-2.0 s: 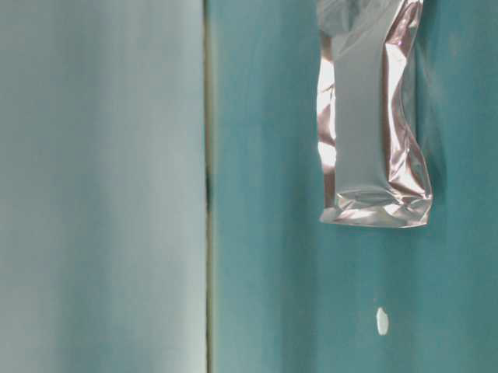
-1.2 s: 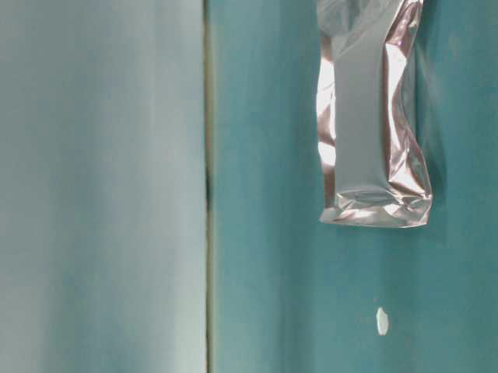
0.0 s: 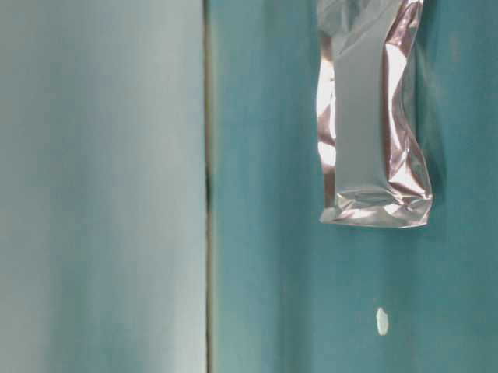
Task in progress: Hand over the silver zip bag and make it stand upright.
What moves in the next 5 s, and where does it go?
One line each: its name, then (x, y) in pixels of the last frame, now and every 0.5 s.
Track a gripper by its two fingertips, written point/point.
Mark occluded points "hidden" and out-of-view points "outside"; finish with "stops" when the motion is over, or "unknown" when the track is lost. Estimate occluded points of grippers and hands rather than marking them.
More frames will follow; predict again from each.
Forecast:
silver zip bag: (370, 101) (370, 101) (370, 101) (371, 104) (369, 108) (328, 109) (302, 95) (282, 84) (255, 87) (229, 90) (228, 134)
left gripper: outside outside (339, 18)/(374, 7) (353, 40)/(381, 29) (368, 45)/(375, 42) (286, 47)/(292, 44) (235, 50)/(240, 47) (209, 57)/(212, 55) (189, 70)/(189, 70) (169, 84)/(167, 85) (173, 133)/(171, 133)

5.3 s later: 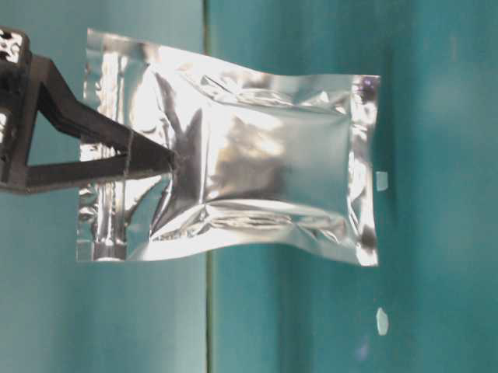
silver zip bag: (227, 159) (232, 168) (235, 176) (236, 177) (238, 177) stops
left gripper: (175, 161)/(173, 161) (182, 172)/(179, 172) (187, 180)/(184, 180) (189, 181)/(186, 181) (192, 182)/(190, 182) (196, 183)/(193, 183) (198, 183)/(195, 183) (198, 183)/(195, 183) (198, 183)/(195, 183) (198, 183)/(196, 183) (204, 179)/(191, 180)
right gripper: outside outside outside outside outside (292, 281)/(268, 274) (318, 237)/(290, 235) (342, 179)/(313, 184) (345, 163)/(324, 169) (345, 167)/(331, 171) (346, 167)/(334, 171)

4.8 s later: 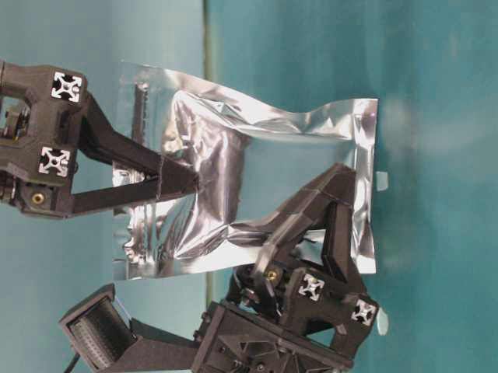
left gripper: (199, 182)/(196, 183) (212, 175)/(183, 176) (196, 155)/(147, 159) (62, 83)/(19, 96) (45, 47)/(4, 62) outside outside outside outside outside outside

